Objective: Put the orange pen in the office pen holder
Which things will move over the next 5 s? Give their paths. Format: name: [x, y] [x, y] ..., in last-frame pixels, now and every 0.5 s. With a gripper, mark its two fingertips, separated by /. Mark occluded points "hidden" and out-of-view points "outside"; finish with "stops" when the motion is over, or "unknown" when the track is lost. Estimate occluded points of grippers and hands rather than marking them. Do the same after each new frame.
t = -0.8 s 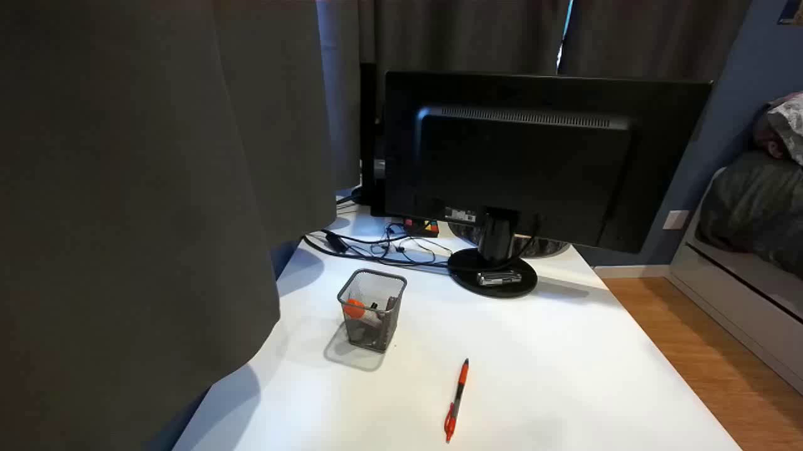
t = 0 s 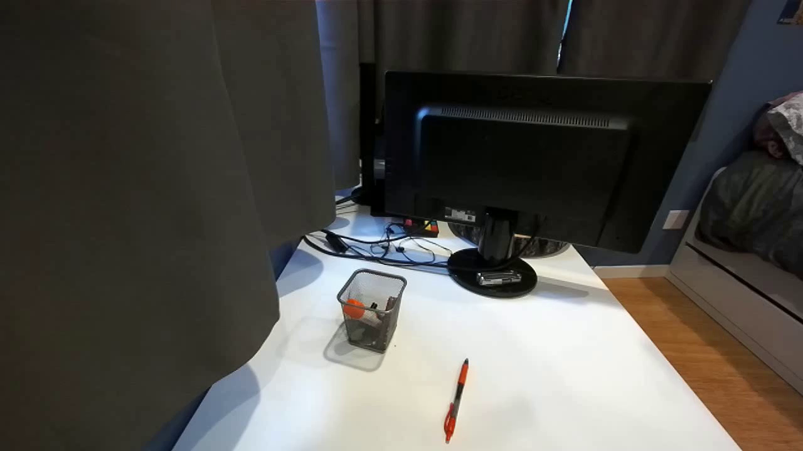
gripper: outside [677, 98]/[653, 84] [622, 100]/[601, 87] [612, 134]/[585, 120] [616, 258]/[564, 270] [549, 333]/[491, 328] [523, 339]/[465, 325] [517, 373]/[459, 354] [496, 373]/[447, 355] [481, 391]/[446, 378] [462, 380]/[455, 377]

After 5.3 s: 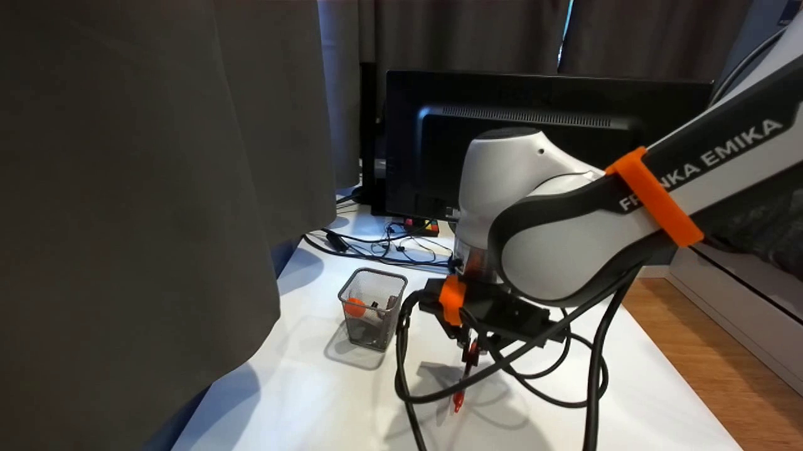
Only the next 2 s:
orange pen: [467, 371] [500, 232] [452, 231] hidden [379, 328]
gripper: [473, 364]/[465, 361] [508, 225]/[501, 223] [438, 217]/[431, 216] [398, 225]/[391, 223] [417, 225]/[386, 216]

